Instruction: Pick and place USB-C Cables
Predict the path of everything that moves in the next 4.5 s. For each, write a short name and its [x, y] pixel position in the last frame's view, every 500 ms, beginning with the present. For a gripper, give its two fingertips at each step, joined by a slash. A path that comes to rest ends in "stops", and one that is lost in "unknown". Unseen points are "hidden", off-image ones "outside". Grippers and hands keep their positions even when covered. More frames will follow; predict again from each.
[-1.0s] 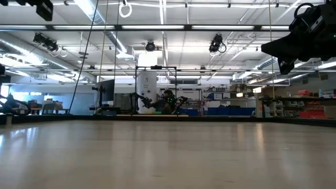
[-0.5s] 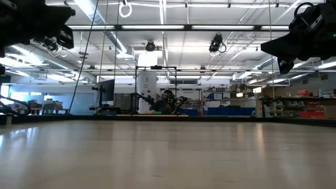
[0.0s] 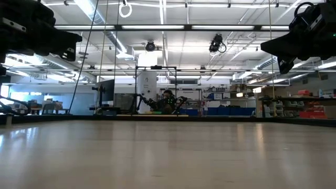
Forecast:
robot's left gripper: [79, 38]/[79, 38] [89, 49]/[88, 49] stops

